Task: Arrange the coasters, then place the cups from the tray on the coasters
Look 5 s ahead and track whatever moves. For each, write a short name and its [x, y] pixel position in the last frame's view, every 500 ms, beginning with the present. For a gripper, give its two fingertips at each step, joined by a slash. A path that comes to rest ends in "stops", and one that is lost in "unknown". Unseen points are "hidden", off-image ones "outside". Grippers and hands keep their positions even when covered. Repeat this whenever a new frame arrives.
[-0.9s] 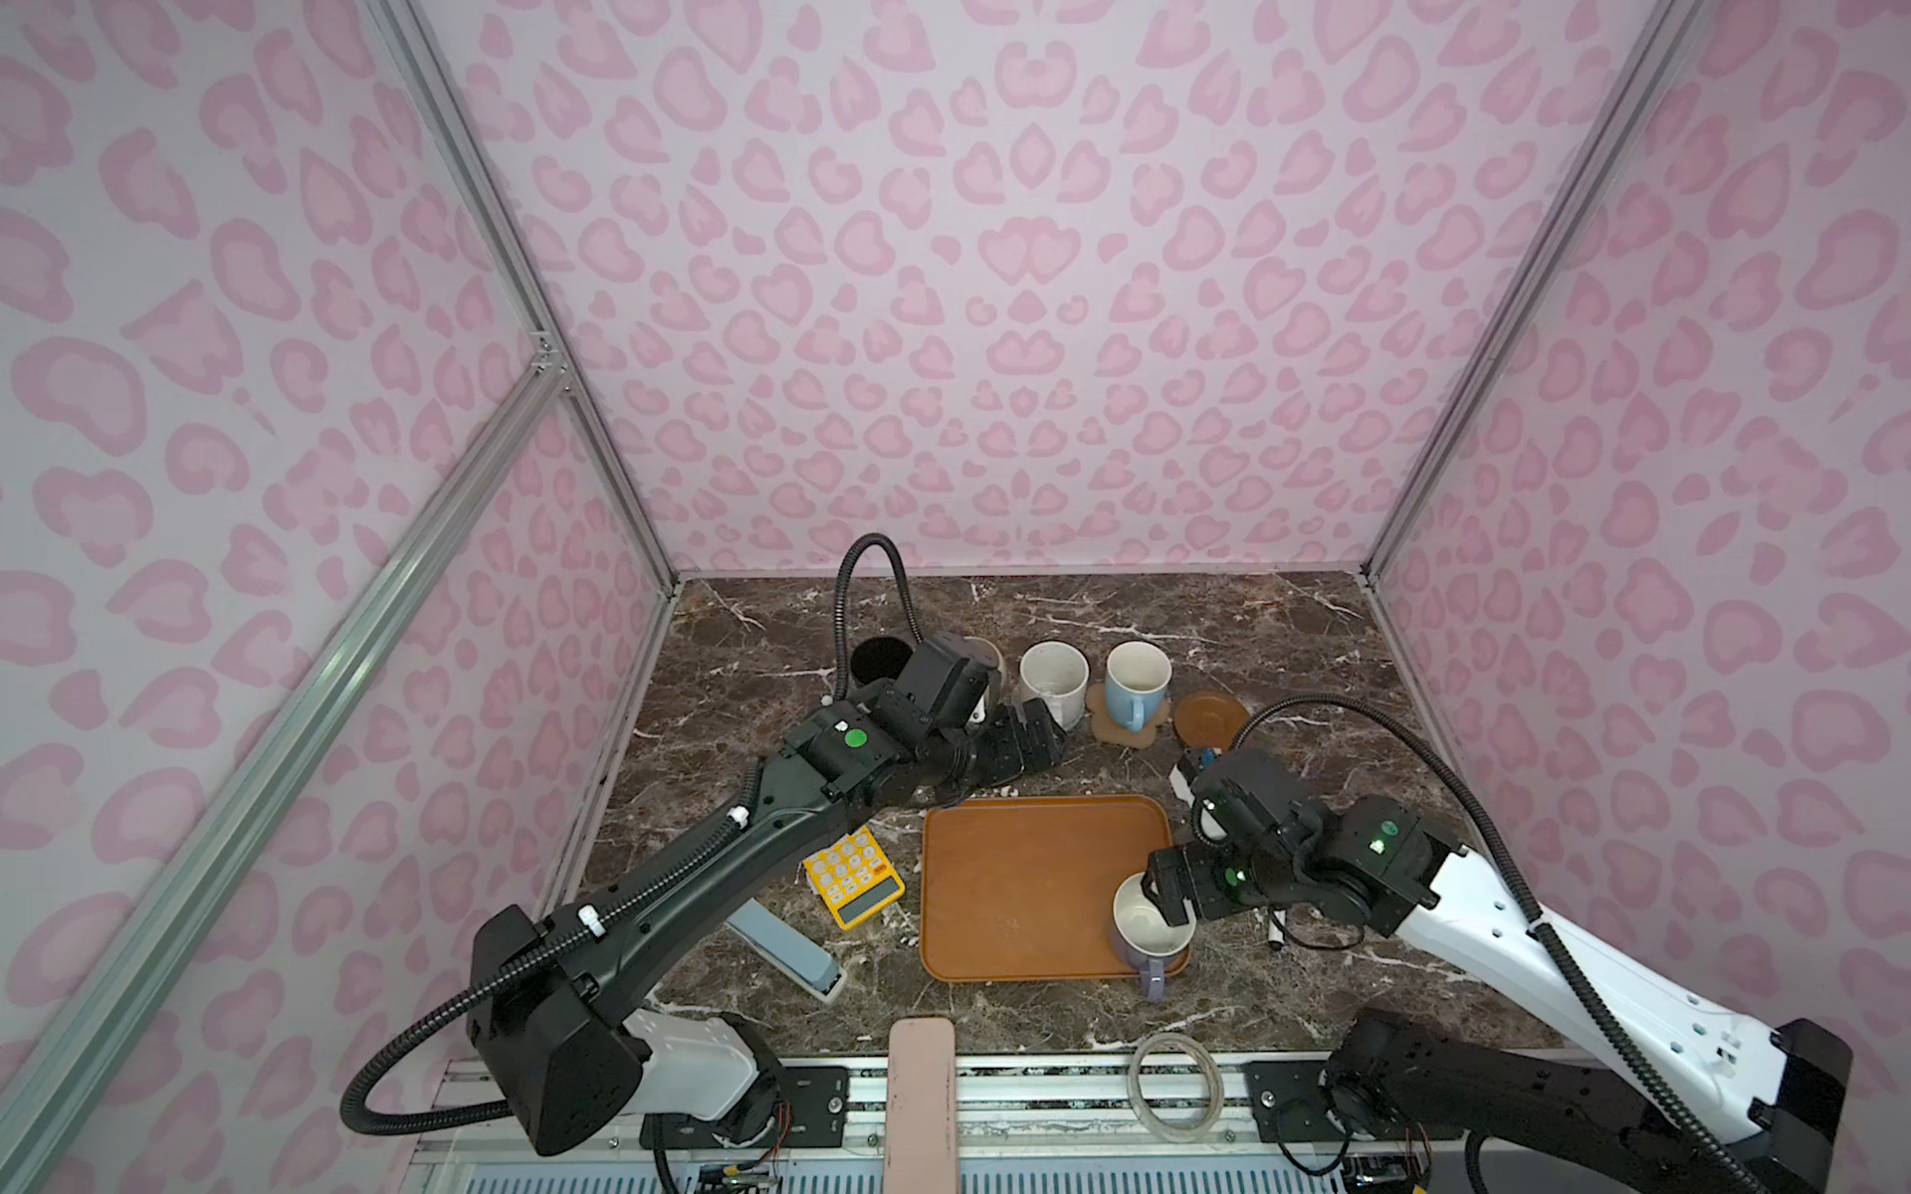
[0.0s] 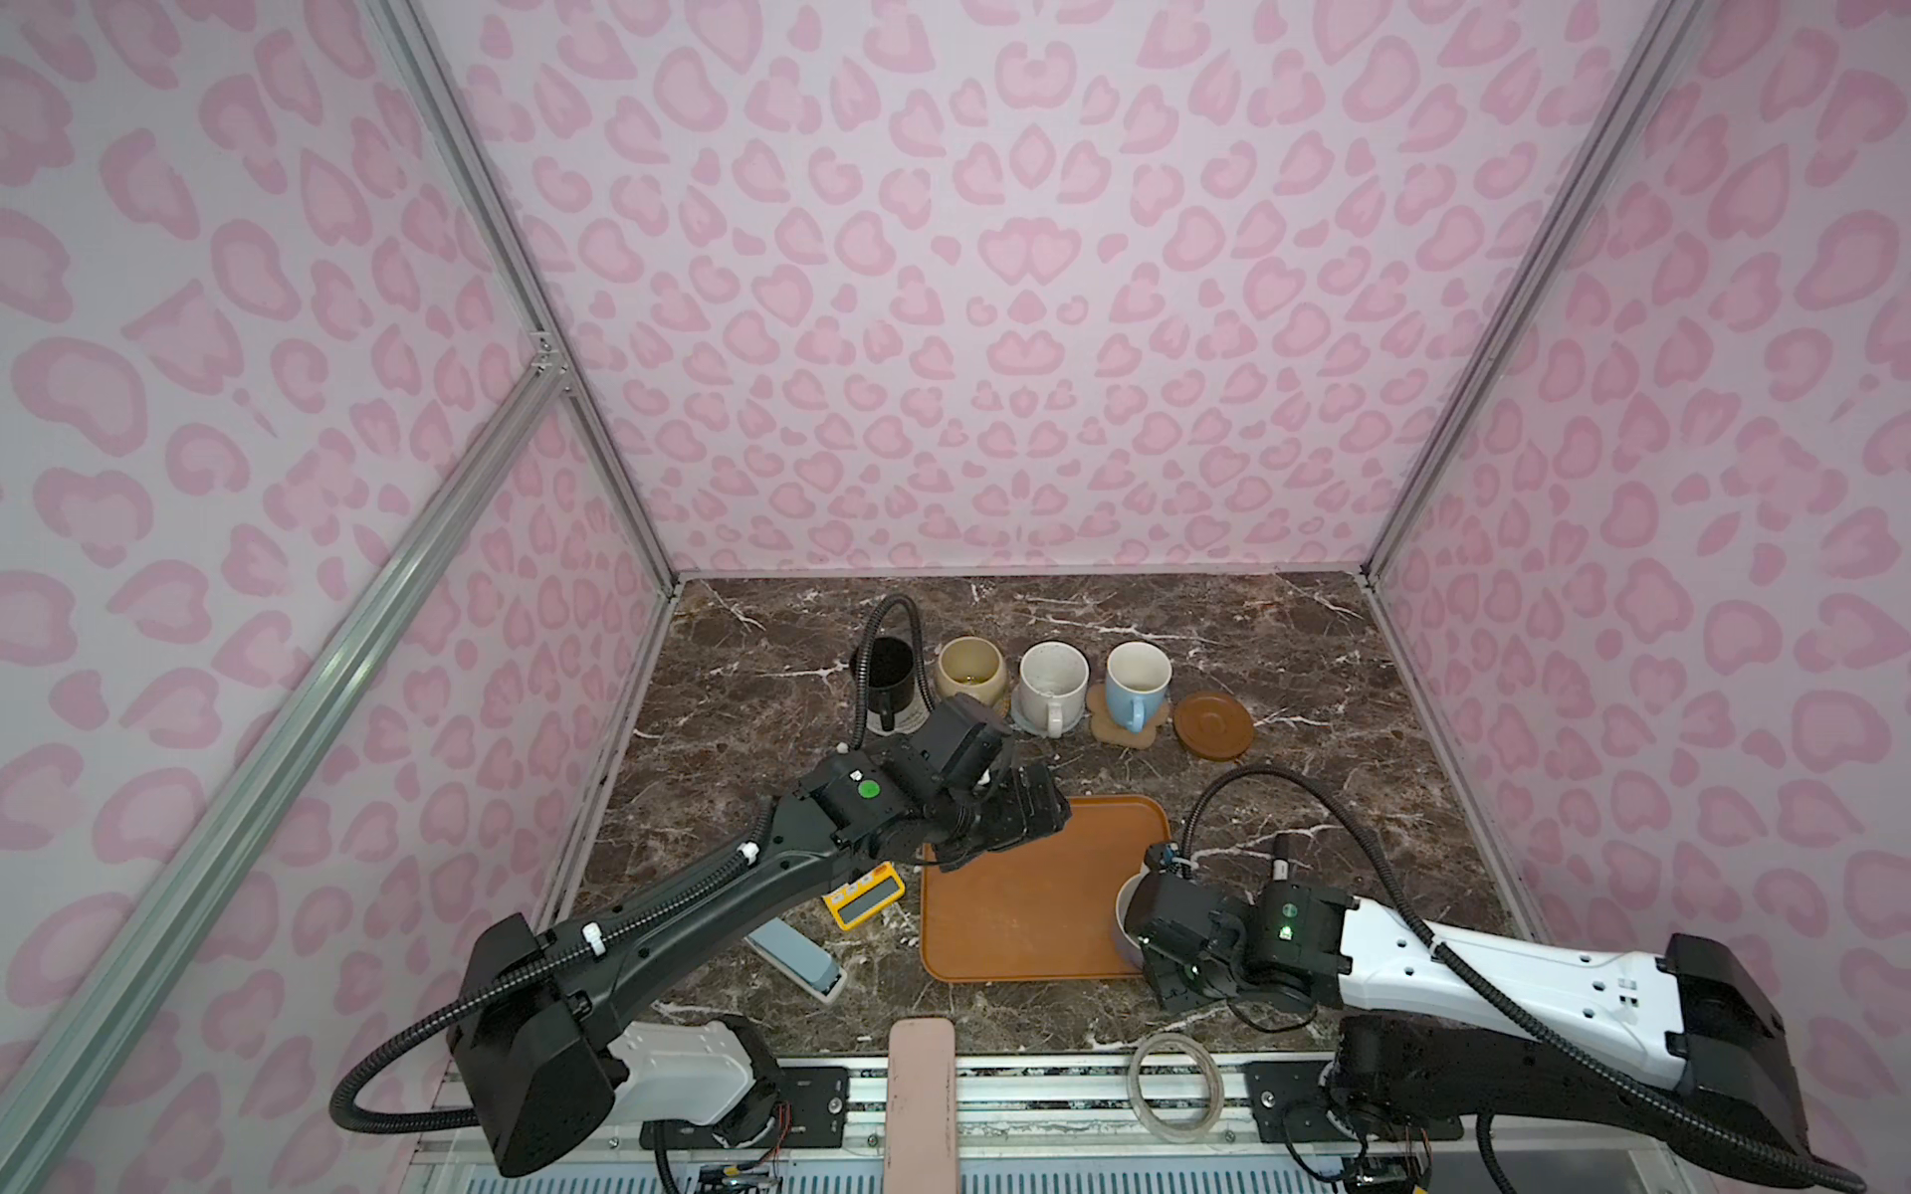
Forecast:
purple mug with white interior: [1150, 922] [1148, 904] [1142, 900] [1137, 894] [1134, 884] [1135, 869] [1152, 849] [1181, 816] [1212, 775] [1235, 726] [1237, 702]
robot's left gripper: [1000, 834]/[1068, 808] [1004, 847]/[1071, 819] [1015, 866]/[1078, 836] [1022, 873]/[1083, 841] [1029, 870]/[1089, 837] [1026, 855]/[1088, 822] [1035, 837]/[1097, 804] [1034, 803]/[1096, 768] [1047, 766]/[1110, 733] [1077, 731]/[1139, 698] [1090, 702]/[1151, 668]
robot's right gripper: [1148, 974]/[1187, 963] [1150, 961]/[1188, 950] [1152, 955]/[1169, 950] [1152, 950]/[1162, 948] [1151, 940]/[1161, 937] [1150, 926]/[1161, 924] [1164, 909]/[1175, 906] [1187, 872]/[1198, 872] [1218, 831]/[1229, 831] [1233, 778]/[1244, 779] [1236, 746]/[1246, 748]

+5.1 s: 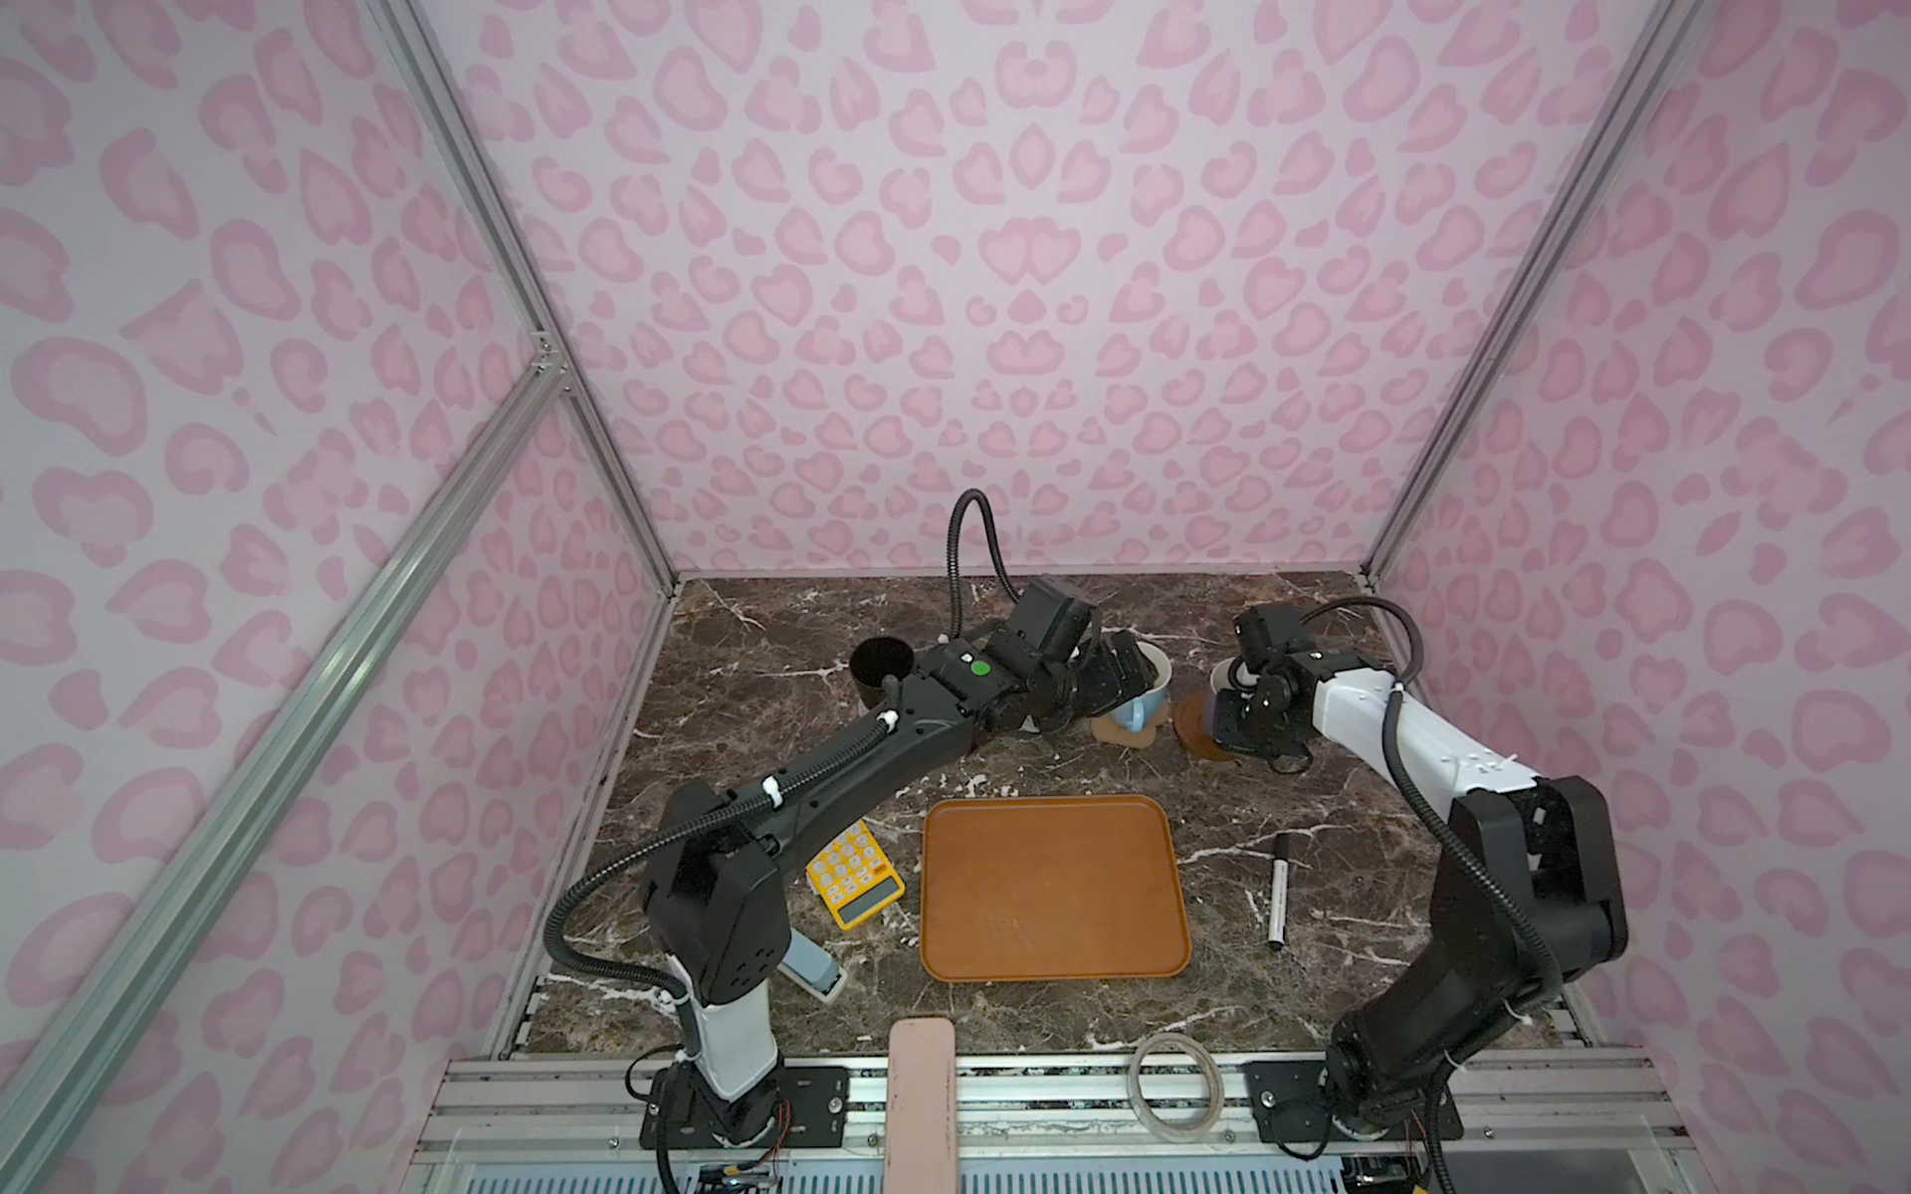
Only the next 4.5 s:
robot's left gripper: [1091, 703]/[1152, 669] [1092, 707]/[1153, 673] [1092, 707]/[1153, 673] [1091, 712]/[1151, 677] [1089, 710]/[1150, 675] [1019, 701]/[1082, 665] [789, 740]/[859, 715] [686, 768]/[754, 739] [686, 761]/[752, 733] [707, 741]/[777, 721]
robot's right gripper: [1232, 741]/[1242, 743] [1221, 733]/[1231, 735] [1220, 740]/[1229, 742] [1217, 738]/[1226, 739] [1215, 740]/[1232, 744] [1216, 704]/[1282, 717] [1262, 708]/[1337, 723] [1286, 740]/[1359, 752] [1281, 733]/[1350, 746] [1264, 721]/[1341, 731]

